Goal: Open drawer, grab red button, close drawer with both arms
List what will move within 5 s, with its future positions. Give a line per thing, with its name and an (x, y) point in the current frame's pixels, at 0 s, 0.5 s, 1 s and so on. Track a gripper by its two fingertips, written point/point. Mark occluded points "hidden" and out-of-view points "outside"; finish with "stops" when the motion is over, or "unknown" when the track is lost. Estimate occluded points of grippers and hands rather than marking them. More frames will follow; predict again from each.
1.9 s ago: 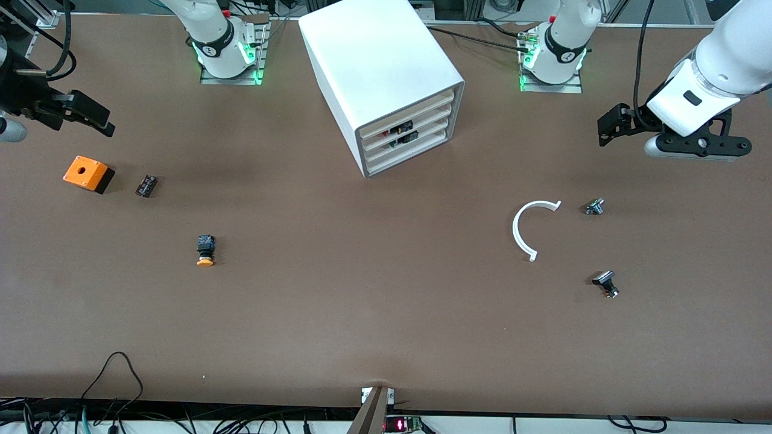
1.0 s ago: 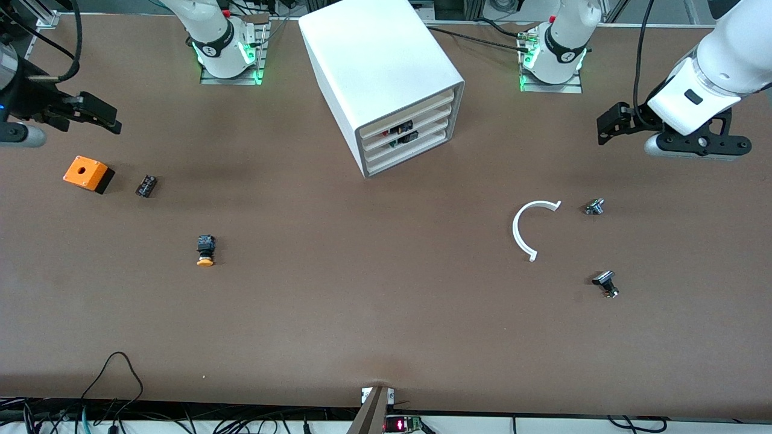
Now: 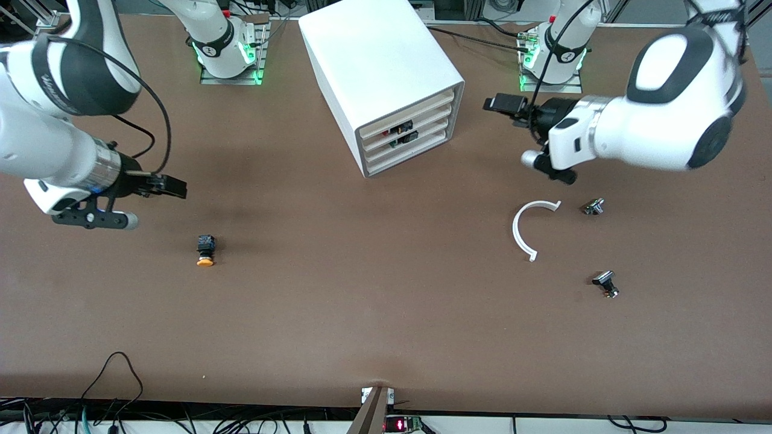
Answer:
white drawer: (393, 95) (393, 95) (393, 95) (393, 95) (393, 95) (393, 95) (393, 95) (405, 117) (415, 137) (419, 143) (419, 143)
red push button: (399, 128) (399, 128) (399, 128) (399, 128) (399, 128) (399, 128) (399, 128) (413, 149) (423, 170) (426, 176) (426, 176)
robot's left gripper: (485, 105)/(512, 121) (452, 140)/(462, 163) (435, 128)/(439, 150) (427, 121)/(431, 144) (424, 119)/(427, 136) (420, 116)/(422, 129) (419, 120)/(420, 124) (435, 143)/(436, 147) (448, 170)/(449, 175) (460, 165)/(465, 186) (473, 162)/(492, 181)
robot's right gripper: (143, 191)/(183, 195) (180, 200)/(218, 210) (213, 192)/(250, 207) (238, 191)/(274, 205) (256, 184)/(291, 201) (270, 186)/(303, 205) (288, 190)/(319, 213) (323, 184)/(352, 210) (369, 173)/(392, 202) (400, 163)/(420, 191) (418, 160)/(438, 187)

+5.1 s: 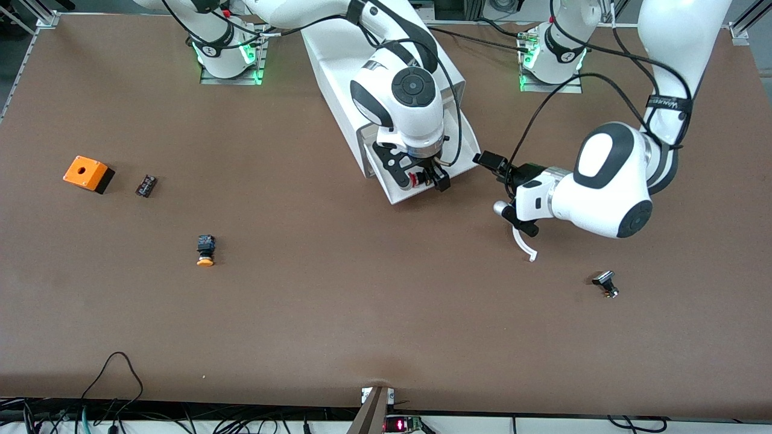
white drawer: (419, 143) (419, 143) (419, 143) (419, 143) (419, 143) (419, 143) (417, 140) (406, 120) (393, 95) stops
red push button: (426, 176) (426, 176) (426, 176) (396, 189) (347, 206) (280, 239) (242, 258) stops
robot's left gripper: (475, 158)/(497, 175) (497, 160)/(535, 166) (530, 168)/(571, 171) (534, 187)/(576, 185) (522, 197)/(562, 194) (463, 218)/(497, 208) (434, 198)/(464, 187) (412, 170)/(442, 159) (397, 144)/(426, 132) (399, 141)/(428, 128) (424, 157)/(457, 145)
robot's right gripper: (419, 160)/(438, 186) (422, 164)/(436, 183) (425, 169)/(433, 181) (402, 179)/(410, 193) (352, 195)/(365, 207) (274, 225)/(291, 229) (235, 253)/(251, 251) (226, 257)/(240, 254) (223, 259)/(243, 254) (193, 267)/(229, 259) (158, 249)/(199, 241)

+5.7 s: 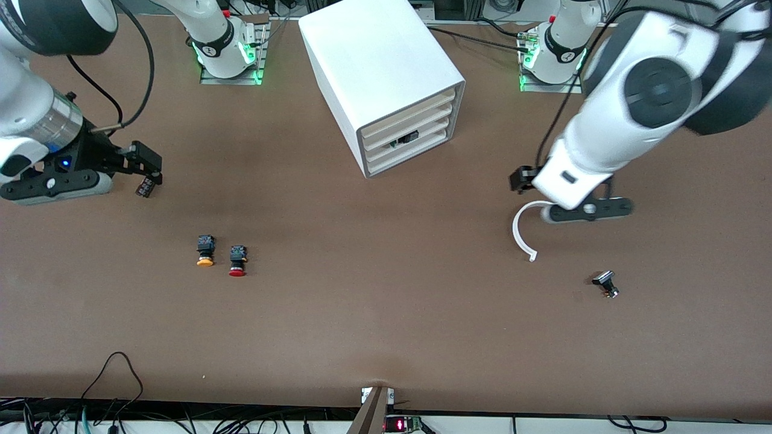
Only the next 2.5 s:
robot's left gripper: (522, 189)/(568, 185) (560, 190)/(607, 185) (575, 171)/(625, 169) (609, 155)/(659, 158) (603, 167)/(651, 170) (604, 160)/(651, 163)
robot's right gripper: (109, 187)/(158, 180) (93, 153)/(142, 149) (84, 137)/(132, 139) stops

